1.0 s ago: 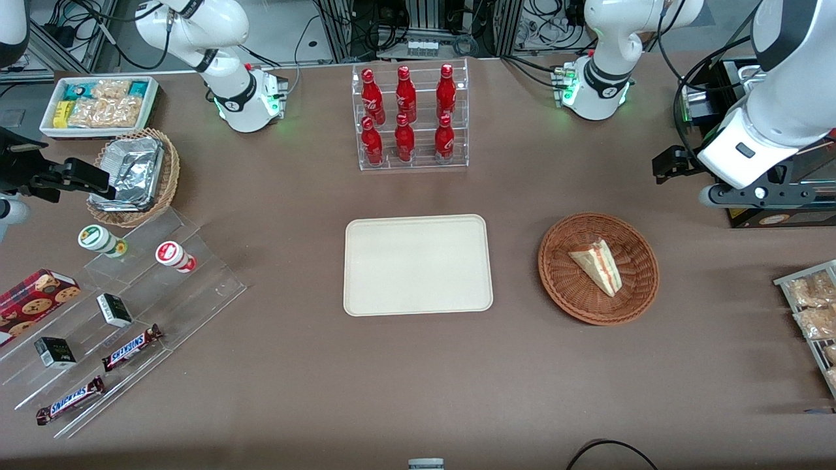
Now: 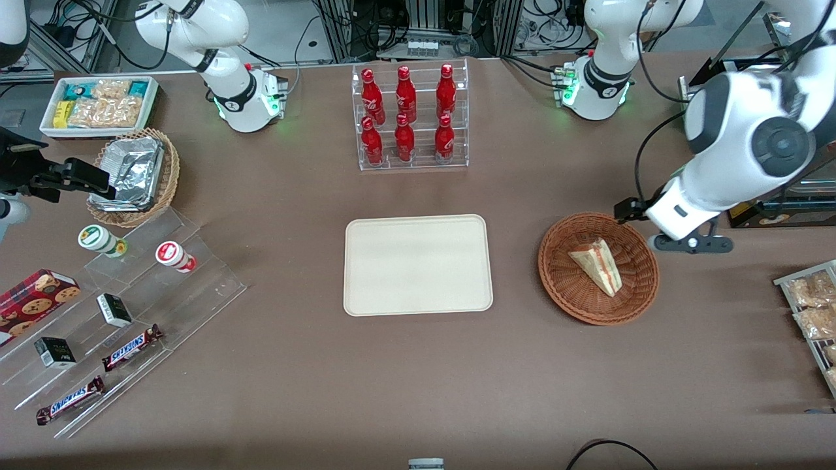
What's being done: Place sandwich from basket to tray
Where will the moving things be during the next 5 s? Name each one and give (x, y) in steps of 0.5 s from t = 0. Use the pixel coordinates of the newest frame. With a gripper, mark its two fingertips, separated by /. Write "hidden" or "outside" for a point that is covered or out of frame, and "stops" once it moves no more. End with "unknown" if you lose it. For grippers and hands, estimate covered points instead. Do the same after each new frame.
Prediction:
triangular sandwich: (597, 266) (597, 267) (598, 269) (598, 269) (598, 269) (591, 272) (531, 266) (456, 265) (424, 264) stops
gripper: (621, 221)/(664, 222) (599, 238)/(636, 233) (590, 256)/(616, 236) (586, 261)/(607, 237) (586, 261)/(599, 246) (586, 261)/(593, 254) (526, 244)/(532, 241) (454, 243)/(459, 241) (417, 249)/(423, 247) (412, 251)/(418, 249) (403, 255)/(424, 247)

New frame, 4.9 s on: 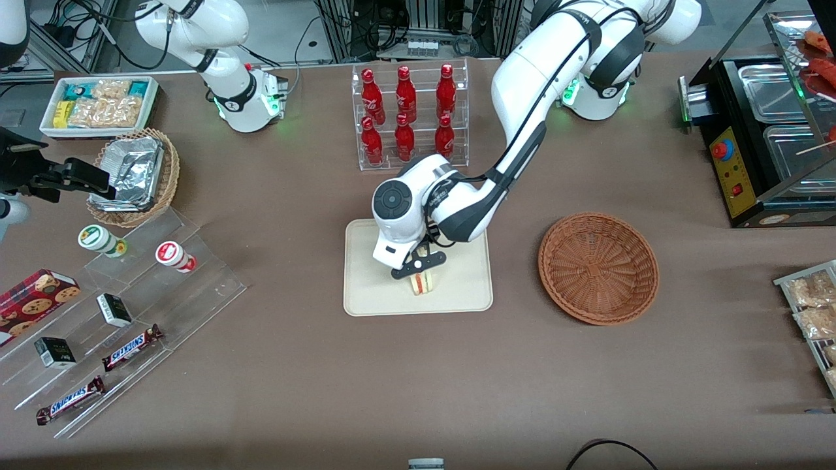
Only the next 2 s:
gripper: (407, 253)/(423, 247) (394, 252)/(428, 240) (415, 246)/(450, 234) (498, 254)/(539, 246) (563, 232)/(607, 231)

